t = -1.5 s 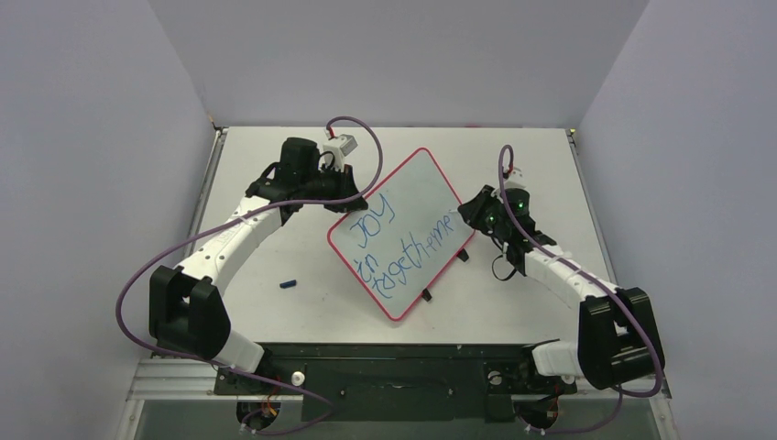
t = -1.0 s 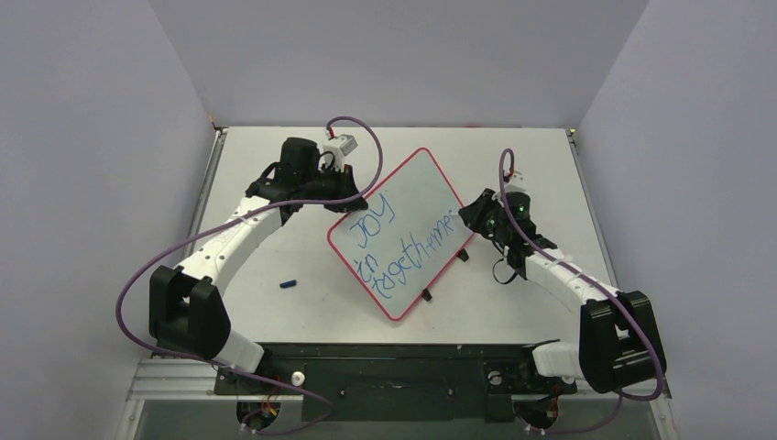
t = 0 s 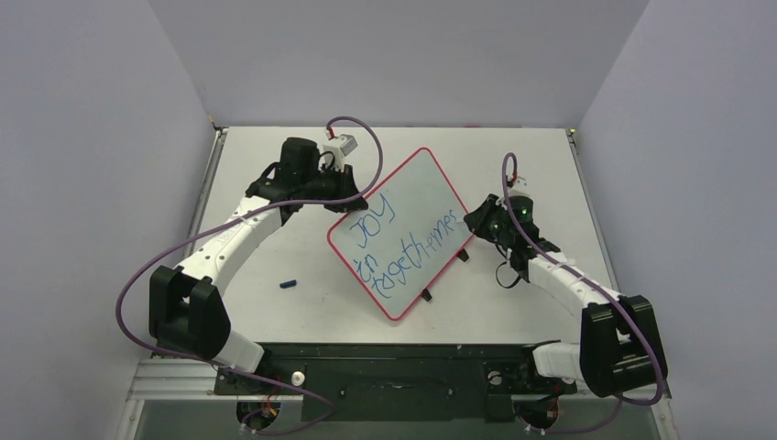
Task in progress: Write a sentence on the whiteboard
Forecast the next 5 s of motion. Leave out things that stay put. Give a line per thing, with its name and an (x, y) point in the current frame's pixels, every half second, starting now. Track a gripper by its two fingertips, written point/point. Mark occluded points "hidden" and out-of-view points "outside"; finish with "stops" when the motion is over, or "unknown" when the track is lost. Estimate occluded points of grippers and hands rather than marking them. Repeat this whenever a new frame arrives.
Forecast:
white marker pen: (475, 220) (478, 213) (481, 207) (480, 205) (477, 205) (476, 205) (477, 214) (479, 214) (478, 219) (476, 225) (482, 220)
robot's right gripper: (465, 218)/(469, 219) (466, 221)/(470, 222) (473, 201)/(476, 202) (471, 203)/(474, 205) (467, 202)/(471, 203) (465, 203)/(468, 204) (467, 212)/(470, 213) (470, 211)/(473, 213) (471, 214)/(474, 216) (467, 223)/(470, 225) (477, 204)/(480, 205)

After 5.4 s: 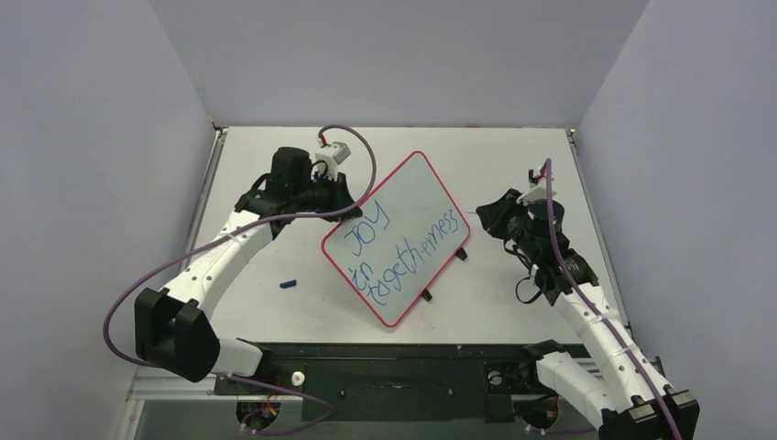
robot's left gripper: (359, 211)/(361, 212) (360, 213)/(362, 213) (365, 210)/(367, 211) (361, 215)/(365, 216) (363, 222)/(368, 224) (356, 225)/(369, 231) (308, 225)/(330, 221) (259, 272)/(277, 252) (271, 291)/(280, 271) (284, 293)/(289, 279) (291, 282)/(292, 280)

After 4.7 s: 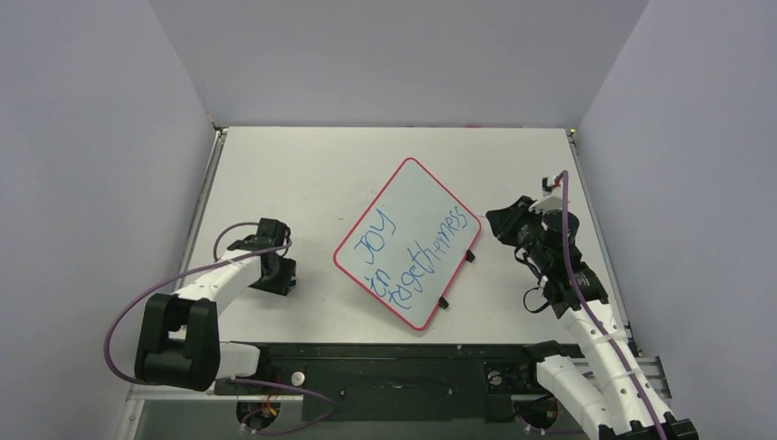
white marker pen: (499, 216) (500, 217) (499, 219) (491, 215) (473, 209) (459, 209) (442, 213) (428, 216) stops
blue marker cap: (289, 283) (303, 267) (308, 249) (310, 225) (341, 219) (371, 221) (383, 225) (392, 227) stops
robot's left gripper: (288, 288)/(292, 277) (295, 276)/(297, 274) (306, 255)/(309, 254) (307, 223)/(310, 223) (337, 221)/(339, 223) (372, 223)/(374, 225) (388, 226)/(388, 229) stops
robot's right gripper: (489, 213)/(493, 214) (492, 214)/(496, 215) (489, 217)/(492, 218) (481, 210)/(484, 211) (462, 205)/(465, 206) (448, 204)/(451, 204) (428, 210)/(431, 209) (416, 213)/(419, 212) stops

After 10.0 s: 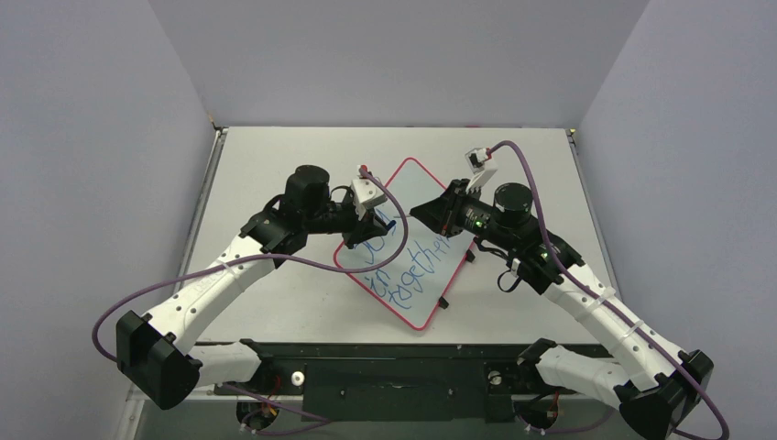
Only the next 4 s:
white marker pen: (422, 214) (422, 217) (421, 219) (415, 218) (409, 223) (445, 219) (487, 219) (497, 261) (487, 272)
blue marker cap: (390, 225) (390, 226) (390, 226) (384, 228) (448, 273) hidden hidden hidden hidden
robot's right gripper: (411, 210)/(414, 210) (412, 211)/(415, 210) (411, 216)/(414, 215) (401, 216)/(404, 216) (393, 223)/(396, 222) (414, 222)/(418, 221) (482, 213)/(487, 215) (492, 266)/(496, 268) (475, 265)/(499, 282)

